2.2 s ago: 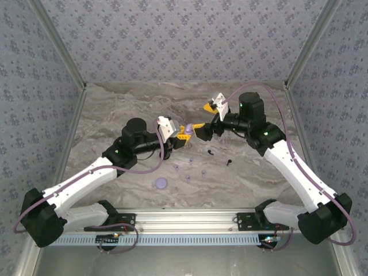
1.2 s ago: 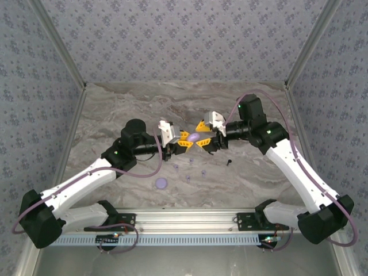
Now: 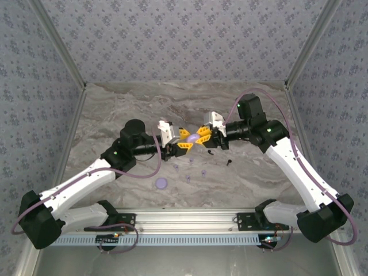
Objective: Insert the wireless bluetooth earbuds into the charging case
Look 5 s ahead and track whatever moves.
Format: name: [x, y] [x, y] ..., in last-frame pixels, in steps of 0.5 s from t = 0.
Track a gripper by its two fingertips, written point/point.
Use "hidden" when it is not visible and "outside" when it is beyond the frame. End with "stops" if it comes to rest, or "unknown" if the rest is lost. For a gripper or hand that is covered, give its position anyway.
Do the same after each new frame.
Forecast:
purple charging case: [193, 139] [194, 137] [193, 136] [193, 135] [193, 134] [190, 135] [182, 134] [178, 133] [177, 132] [176, 132] [179, 133]
robot's left gripper: [191, 136]/[193, 144] [192, 138]/[193, 142] [192, 138]/[193, 142] [191, 137]/[192, 140] [191, 138]/[192, 141] [189, 137]/[191, 141] [179, 140]/[181, 143] [175, 137]/[177, 140] stops
robot's right gripper: [197, 141]/[197, 137] [197, 143]/[197, 132] [195, 139]/[197, 125] [194, 134]/[196, 118] [193, 129]/[196, 113] [201, 122]/[212, 103] [208, 146]/[222, 144] [200, 168]/[207, 167] [200, 171]/[207, 170] stops

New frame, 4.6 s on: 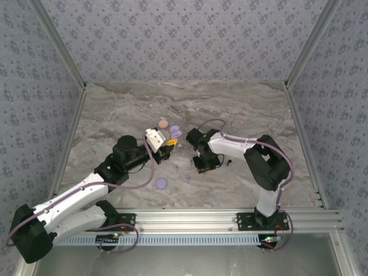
purple charging case: [175, 132] [180, 133] [185, 135] [189, 137] [192, 137] [193, 137] [193, 136] [193, 135] [169, 126] [147, 125] [145, 125]
purple earbud: [204, 173] hidden hidden hidden hidden hidden hidden [194, 137] [171, 128] [148, 126] [147, 126]
robot's left gripper: [173, 136]/[176, 139] [174, 136]/[176, 139] [186, 141]/[187, 144] [190, 142]/[191, 144] [191, 142]/[192, 145] [191, 141]/[193, 144] [192, 140]/[193, 143] [191, 138]/[193, 140] [167, 131]/[170, 133] [146, 130]/[149, 131] [144, 130]/[148, 131]
robot's right gripper: [202, 172]/[207, 171] [203, 168]/[207, 167] [206, 134]/[211, 134] [198, 132]/[202, 131] [196, 131]/[200, 130] [195, 131]/[199, 130] [194, 133]/[198, 131] [198, 129]/[210, 126] [200, 156]/[210, 155] [183, 175]/[192, 172] [182, 176]/[190, 173]

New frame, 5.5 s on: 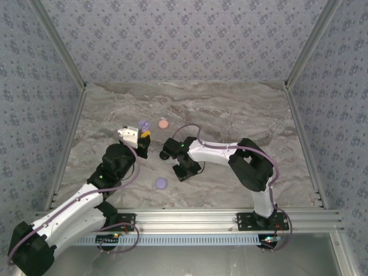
purple charging case: [144, 125] [147, 126] [171, 131] [179, 132] [185, 133] stops
purple earbud: [146, 126] [149, 128] [173, 133] hidden hidden hidden hidden hidden hidden hidden [188, 133]
purple earbud: [188, 179] hidden hidden hidden hidden hidden hidden hidden hidden hidden [188, 129]
robot's left gripper: [144, 131]/[148, 132] [147, 132]/[150, 133] [170, 135]/[172, 138] [184, 139]/[186, 142] [185, 138]/[186, 141] [185, 138]/[186, 141] [186, 138]/[187, 141] [186, 138]/[187, 140] [186, 137]/[187, 139] stops
robot's right gripper: [184, 179]/[189, 176] [186, 171]/[189, 169] [190, 130]/[194, 128] [182, 129]/[186, 127] [183, 131]/[187, 129] [184, 132]/[188, 130] [184, 127]/[187, 125] [184, 129]/[187, 127] [183, 131]/[187, 128] [181, 132]/[188, 128] [193, 126]/[206, 121]

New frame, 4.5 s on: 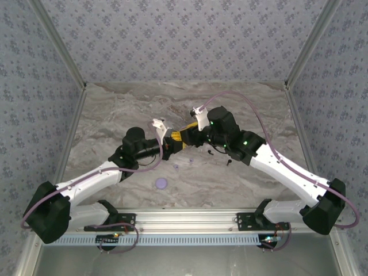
purple charging case: [186, 132] [186, 131] [187, 131] [187, 131] [188, 134] [180, 129] [179, 122] [183, 122] hidden [182, 129] [182, 129]
robot's left gripper: [186, 137]/[187, 139] [185, 135]/[186, 137] [186, 136]/[187, 138] [186, 136]/[188, 138] [187, 137]/[188, 140] [178, 131]/[180, 133] [177, 125]/[179, 126] [182, 126]/[184, 126] [178, 124]/[186, 126] [164, 116]/[176, 120] [135, 123]/[155, 125]
robot's right gripper: [181, 132]/[188, 128] [193, 126]/[206, 121] [181, 134]/[191, 130] [180, 135]/[188, 129] [183, 136]/[192, 129] [199, 129]/[215, 121] [206, 132]/[222, 128] [209, 133]/[225, 131] [211, 133]/[228, 132] [214, 134]/[231, 134] [187, 155]/[203, 148]

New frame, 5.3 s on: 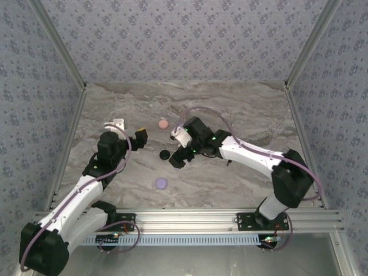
black charging case: [164, 155] [164, 155] [164, 155] [164, 152] [164, 147] hidden hidden hidden [185, 124] [192, 126] [194, 127]
robot's left gripper: [123, 130]/[143, 129] [109, 140]/[129, 136] [106, 143]/[127, 139] [109, 142]/[130, 140] [119, 140]/[139, 139] [152, 128]/[162, 129] [170, 132]/[176, 133] [174, 131]/[175, 131] [180, 128]/[182, 129] [191, 129]/[192, 132] [192, 130]/[193, 133]
robot's right gripper: [172, 160]/[183, 146] [169, 161]/[168, 144] [168, 161]/[166, 147] [169, 158]/[168, 149] [172, 151]/[172, 143] [178, 133]/[179, 125] [177, 134]/[178, 126] [177, 133]/[179, 123] [194, 134]/[204, 114] [196, 130]/[208, 117] [198, 123]/[211, 113]

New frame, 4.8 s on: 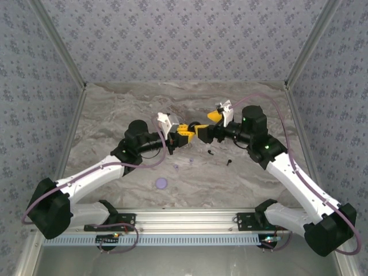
robot's right gripper: [196, 127]/[208, 116] [197, 119]/[210, 109] [209, 116]/[224, 110] [220, 143]/[234, 144] [225, 159]/[233, 160] [226, 161]/[232, 161] [228, 159]/[231, 159] [216, 128]/[219, 127] [198, 123]/[201, 122] [194, 124]/[197, 123] [193, 126]/[196, 125]

